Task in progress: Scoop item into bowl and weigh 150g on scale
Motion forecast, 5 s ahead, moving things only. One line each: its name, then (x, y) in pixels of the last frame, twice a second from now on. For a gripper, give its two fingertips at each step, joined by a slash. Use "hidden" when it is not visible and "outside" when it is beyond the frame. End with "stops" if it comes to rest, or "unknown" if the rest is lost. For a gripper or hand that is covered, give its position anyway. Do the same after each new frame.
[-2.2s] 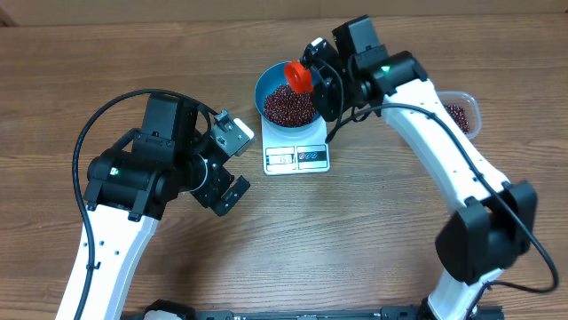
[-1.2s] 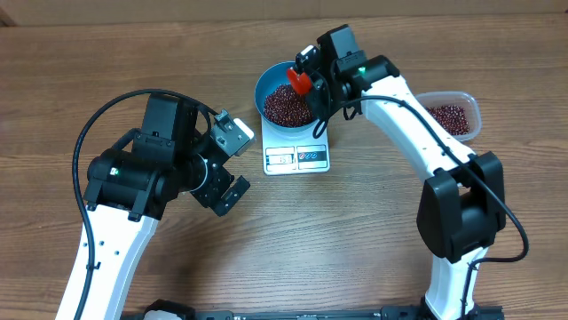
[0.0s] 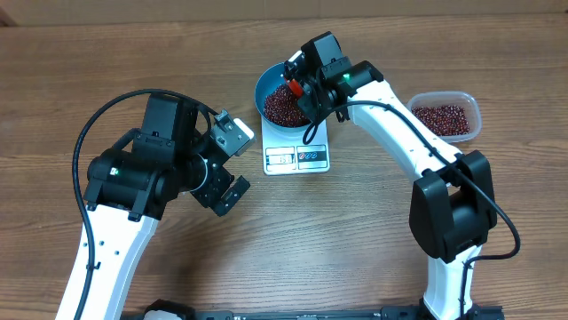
robot's right gripper: (315, 105)/(315, 105) (314, 110)/(314, 110) (309, 110)/(309, 110) (309, 110)/(309, 110) (316, 112)/(316, 112) (311, 116)/(311, 116) (313, 110)/(313, 110) (319, 110)/(319, 110) (407, 112)/(407, 112) (472, 126)/(472, 126) (479, 122)/(479, 122)

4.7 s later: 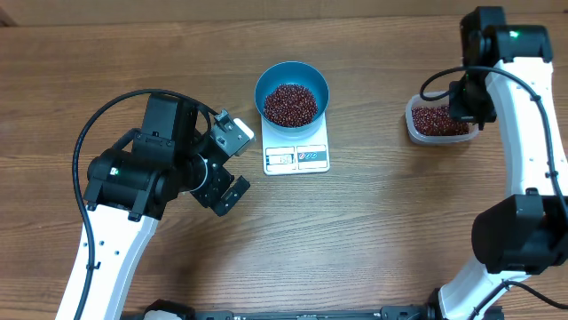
red scoop with blue handle tip: hidden hidden (480, 115) (412, 166) (409, 177) (415, 191) (422, 196) (426, 191) stops
robot's right gripper: (479, 123)/(479, 123) (468, 128)/(468, 128) (477, 148)/(477, 148) (397, 190)/(397, 190) (398, 193)/(399, 194) (388, 194)/(410, 212) (413, 194)/(445, 218) (442, 171)/(482, 196) (419, 158)/(449, 186) (422, 157)/(452, 185) (420, 164)/(454, 185)

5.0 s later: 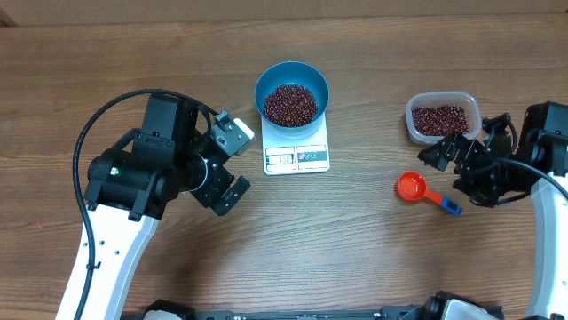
robot's right gripper: (420, 164)/(454, 185) (420, 179)/(463, 184) (412, 214)/(457, 213) (408, 206)/(451, 204) (401, 201)/(440, 198) (391, 198)/(432, 184) (390, 196)/(433, 180) (390, 193)/(434, 176) (394, 189)/(438, 176) (398, 187)/(442, 176) (406, 182)/(451, 177)

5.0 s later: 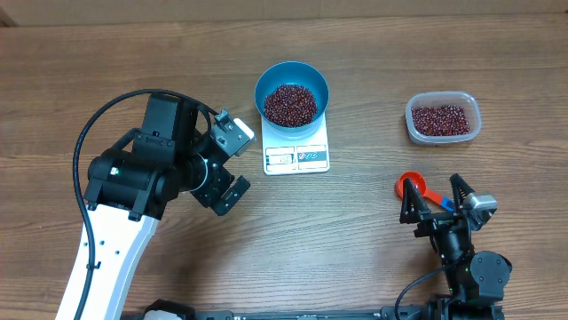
robot's left gripper: (210, 151)/(246, 186) (210, 151)/(246, 186) (210, 151)/(246, 186) (210, 151)/(246, 186) (205, 112)/(245, 147) (125, 117)/(178, 130) (91, 130)/(157, 140) (55, 171)/(129, 169) (76, 198)/(147, 191) (88, 206)/(155, 198) (113, 220)/(175, 218)

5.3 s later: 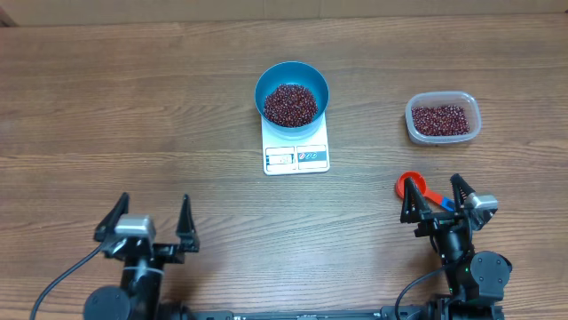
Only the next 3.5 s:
robot's left gripper: (131, 193)/(187, 195) (144, 187)/(195, 188) stops

